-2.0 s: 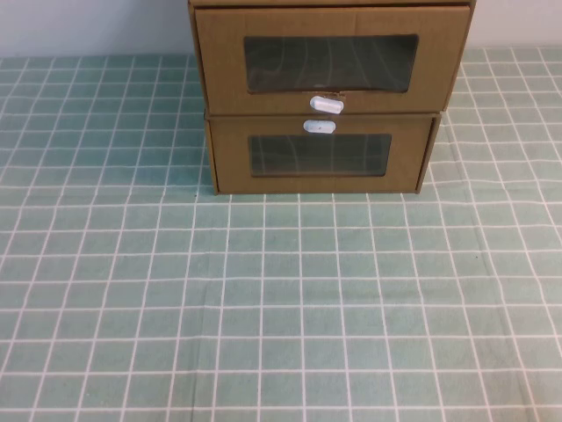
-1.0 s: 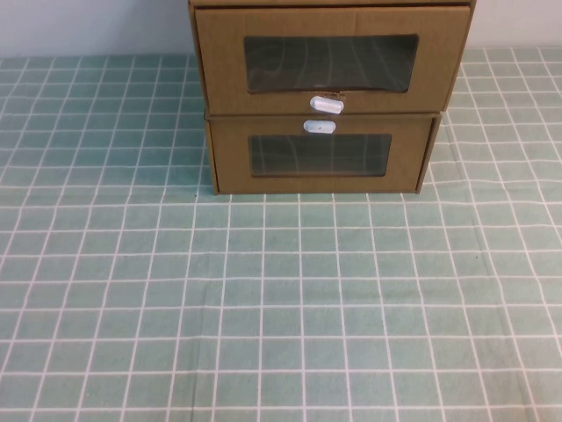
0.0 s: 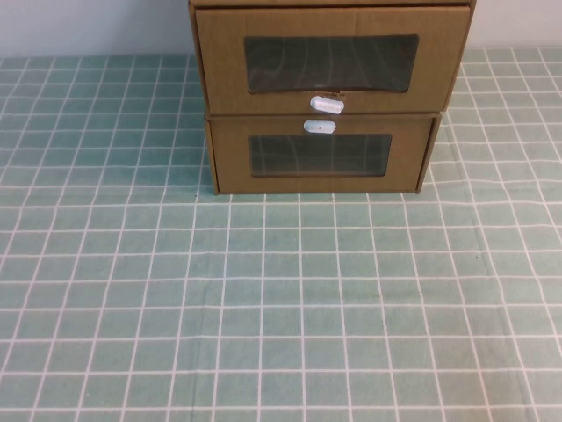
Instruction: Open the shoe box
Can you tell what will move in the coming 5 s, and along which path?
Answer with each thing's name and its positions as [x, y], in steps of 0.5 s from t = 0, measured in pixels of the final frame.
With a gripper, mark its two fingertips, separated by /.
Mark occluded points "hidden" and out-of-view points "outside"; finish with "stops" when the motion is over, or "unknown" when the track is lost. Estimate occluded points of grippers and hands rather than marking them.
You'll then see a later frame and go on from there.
brown cardboard shoe box drawer: [332, 60] [332, 60] [332, 60] [332, 60] [332, 60] [332, 60] [331, 63] [331, 64] [333, 70] stops
left gripper: outside outside outside outside outside outside [283, 2]/[278, 0] outside [316, 4]/[311, 0] stops
right gripper: outside outside outside outside outside [421, 172]/[423, 181] [461, 134]/[460, 145] [437, 129]/[431, 147] [380, 127]/[372, 149] [349, 114]/[342, 136] [327, 105]/[323, 125]

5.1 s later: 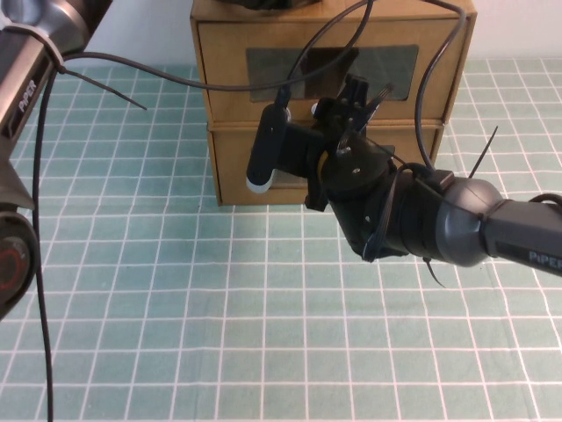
brown cardboard shoe box drawer: [333, 70] [334, 68] [335, 68] [335, 68] [334, 65] [334, 66] [335, 72] [336, 78] [339, 91] [344, 108] [346, 114]
right gripper: [323, 104]/[319, 123] [328, 101]/[323, 119] [329, 97]/[326, 111] [330, 94]/[328, 105] [325, 119]/[322, 130] [323, 129]/[321, 141] [327, 122]/[323, 134] [330, 115]/[326, 127] [335, 140]/[331, 152] [342, 186]/[337, 199] outside

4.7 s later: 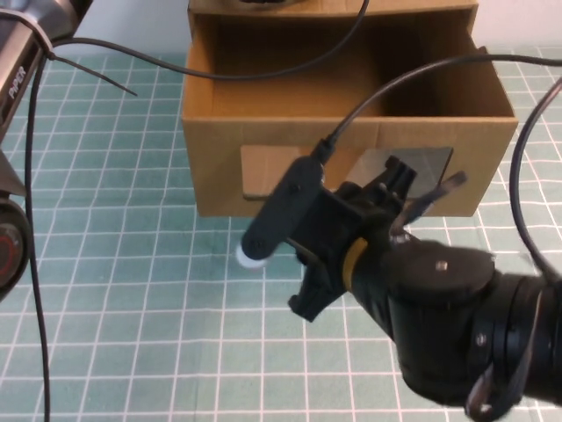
left gripper: outside outside outside outside outside outside [7, 348]/[2, 346] [15, 371]/[5, 369] [18, 384]/[5, 382] stops

